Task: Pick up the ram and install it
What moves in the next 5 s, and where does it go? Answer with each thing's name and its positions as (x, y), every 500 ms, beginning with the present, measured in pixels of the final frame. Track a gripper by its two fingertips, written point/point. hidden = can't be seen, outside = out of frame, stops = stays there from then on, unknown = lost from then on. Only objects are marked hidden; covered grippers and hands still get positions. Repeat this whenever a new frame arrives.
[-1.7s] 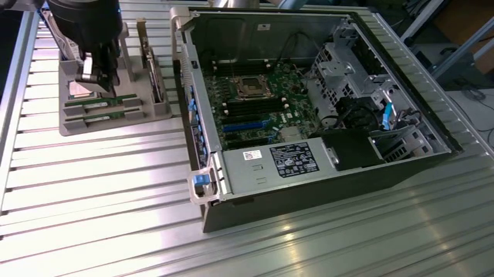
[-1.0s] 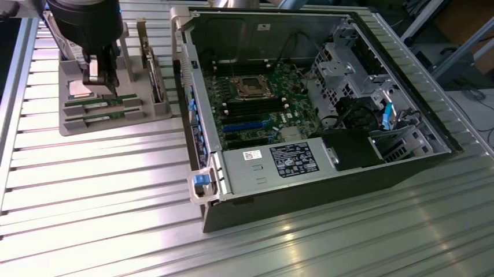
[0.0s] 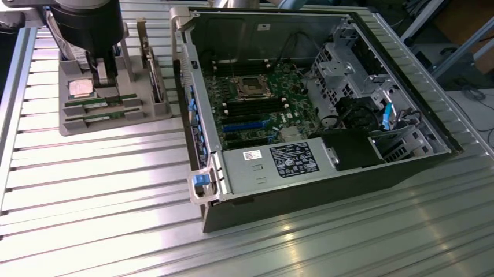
black two-finger gripper: (120, 103)/(116, 85) (120, 104)/(116, 85) (120, 105)/(116, 86) (121, 106)/(116, 87) (121, 108)/(116, 88) (121, 109)/(116, 89) (121, 110)/(116, 90) stops

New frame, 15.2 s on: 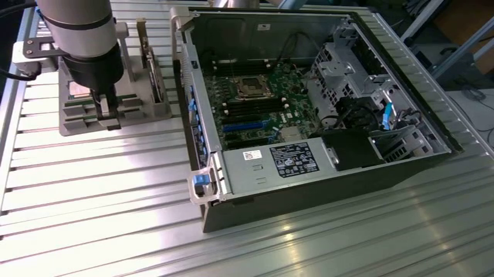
black two-finger gripper: (118, 128)/(113, 108) (117, 126)/(113, 106) (117, 124)/(112, 105) (116, 122)/(111, 103) (115, 120)/(111, 101) (115, 118)/(110, 100) (114, 116)/(109, 100) (113, 114)/(109, 99) stops

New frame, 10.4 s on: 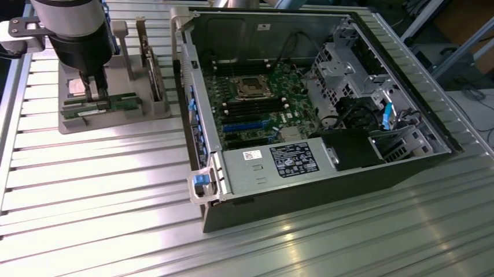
green RAM stick: (99, 109) (98, 107) (97, 105) (97, 104) (96, 102) (95, 101) (95, 100) stops
black two-finger gripper: (107, 108)/(106, 105) (106, 106)/(105, 103) (105, 105)/(104, 101) (104, 103)/(104, 100) (104, 102)/(103, 98) (104, 100)/(103, 97) (103, 99)/(102, 96) stops

